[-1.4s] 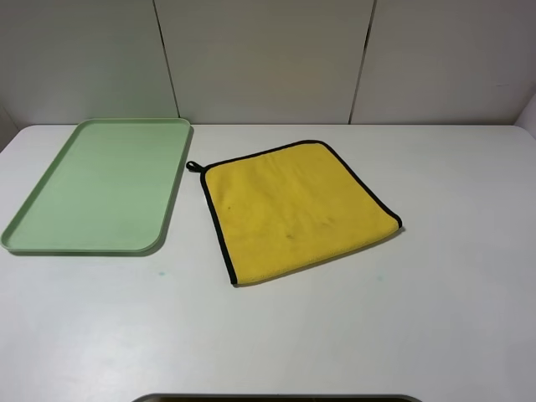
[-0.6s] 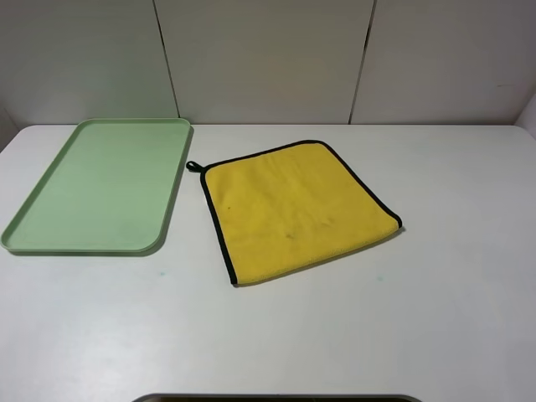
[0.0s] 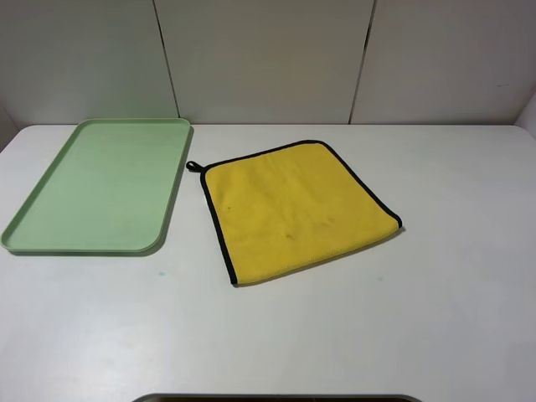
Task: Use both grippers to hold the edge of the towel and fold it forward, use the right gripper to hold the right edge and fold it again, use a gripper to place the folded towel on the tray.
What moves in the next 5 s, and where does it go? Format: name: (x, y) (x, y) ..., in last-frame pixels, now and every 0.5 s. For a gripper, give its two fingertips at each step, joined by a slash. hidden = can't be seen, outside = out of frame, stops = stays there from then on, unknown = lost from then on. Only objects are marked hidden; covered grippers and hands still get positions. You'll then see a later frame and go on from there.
left gripper: outside outside outside outside outside (127, 227)/(92, 164) (164, 251)/(144, 183) (202, 276)/(196, 202) (218, 282)/(212, 208) (225, 302)/(225, 225) (229, 307)/(229, 229)
right gripper: outside outside outside outside outside (443, 188)/(477, 148) (434, 198)/(465, 153) (426, 207)/(454, 159) (421, 219)/(443, 170) (404, 226)/(417, 174) (397, 235)/(405, 181)

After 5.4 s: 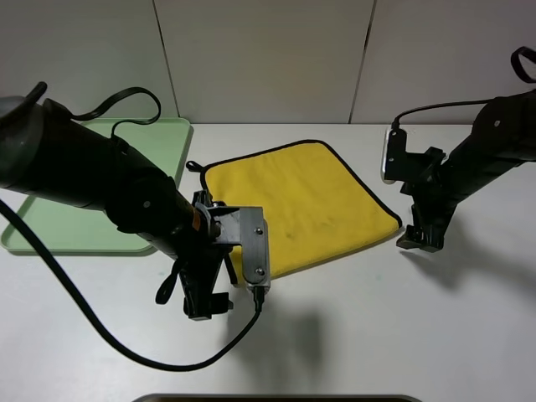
left gripper: (233, 305)/(231, 228) (238, 300)/(232, 225) (238, 301)/(232, 224) (239, 300)/(232, 224) (239, 299)/(232, 224) (240, 299)/(232, 224) (243, 295)/(234, 221) (248, 292)/(240, 221) (251, 292)/(247, 224) (256, 288)/(251, 222) (246, 271)/(245, 255)
right gripper: (396, 244)/(400, 191) (394, 242)/(398, 190) (368, 240)/(372, 192) (370, 242)/(374, 194) (372, 245)/(376, 195) stops

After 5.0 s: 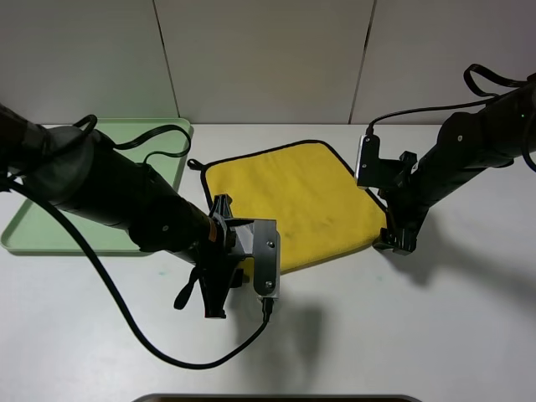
yellow towel with black trim: (294, 209) (294, 209) (294, 210) (295, 211) (295, 211) (296, 212) (297, 212) (298, 209) (303, 209) stops
left gripper: (246, 271)/(245, 255) (246, 269)/(245, 259) (245, 268)/(245, 262) (245, 269)/(245, 263) (245, 269)/(245, 263) (244, 269)/(244, 263) (238, 258)/(238, 251) (226, 237)/(226, 230) (210, 224)/(210, 216) (201, 210)/(201, 203) (198, 199)/(198, 191)
right gripper: (373, 245)/(378, 196) (373, 245)/(378, 196) (373, 245)/(378, 200) (376, 245)/(379, 214) (379, 242)/(380, 226) (381, 239)/(382, 233) (387, 238)/(387, 233) (397, 225)/(398, 219) (411, 204)/(413, 197) (426, 200)/(428, 194) (425, 193)/(427, 187)

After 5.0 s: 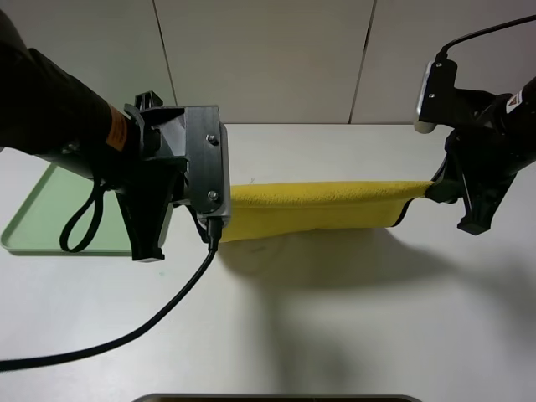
yellow towel with black trim: (305, 209) (298, 211) (295, 214) (293, 218) (294, 223) (295, 223) (295, 223) (292, 224) stops
left gripper: (198, 198)/(198, 190) (195, 191)/(194, 184) (200, 190)/(199, 183) (201, 194)/(200, 187) (207, 202)/(206, 195) (211, 198)/(211, 192) (213, 198)/(212, 191) (214, 208)/(210, 181) (215, 219)/(207, 171) (215, 224)/(206, 166) (215, 224)/(206, 166)
right gripper: (425, 193)/(426, 186) (412, 188)/(413, 182) (398, 188)/(399, 183) (390, 188)/(392, 183) (386, 195)/(388, 190) (380, 197)/(382, 192) (380, 198)/(381, 192) (375, 210)/(384, 180) (372, 219)/(386, 170) stops

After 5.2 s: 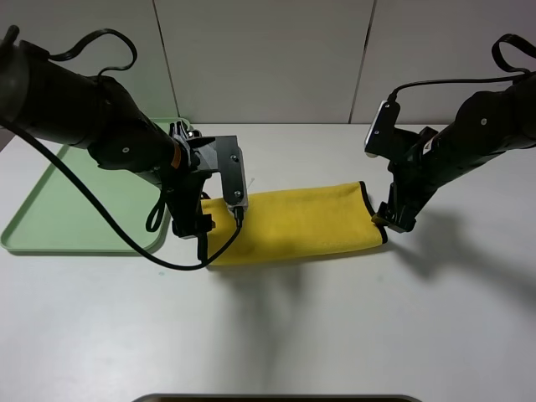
left gripper: (215, 224)/(206, 166) (215, 224)/(206, 166) (208, 220)/(198, 161) (163, 190)/(132, 111) (70, 213)/(10, 167) outside outside outside outside outside outside
right gripper: (372, 219)/(386, 170) (372, 219)/(386, 170) (372, 219)/(386, 170) (371, 219)/(386, 170) (370, 217)/(387, 168) (370, 213)/(389, 164) (370, 212)/(389, 163) (370, 211)/(389, 162) (369, 210)/(389, 161) (367, 208)/(391, 162) (363, 205)/(397, 169)

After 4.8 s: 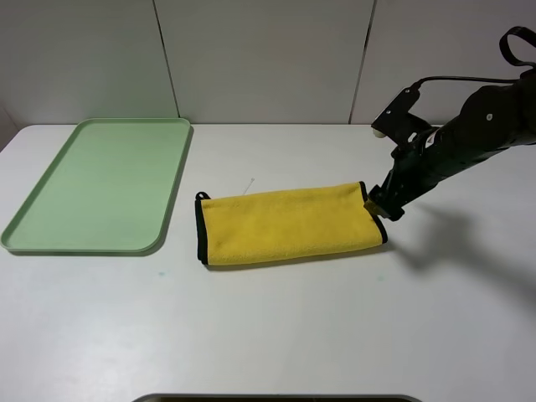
yellow towel with black trim: (291, 225) (291, 225) (291, 225) (291, 225) (291, 225) (300, 225) (306, 224) (307, 221) (303, 214) (284, 212) (267, 218)
right gripper: (364, 206)/(394, 164) (361, 203)/(403, 176) (351, 206)/(401, 191) (340, 215)/(389, 205) (338, 223)/(384, 211) (354, 222)/(371, 216) (364, 220)/(369, 216) (364, 208)/(369, 204) (350, 181)/(355, 177) (310, 166)/(315, 162) (273, 176)/(279, 172)

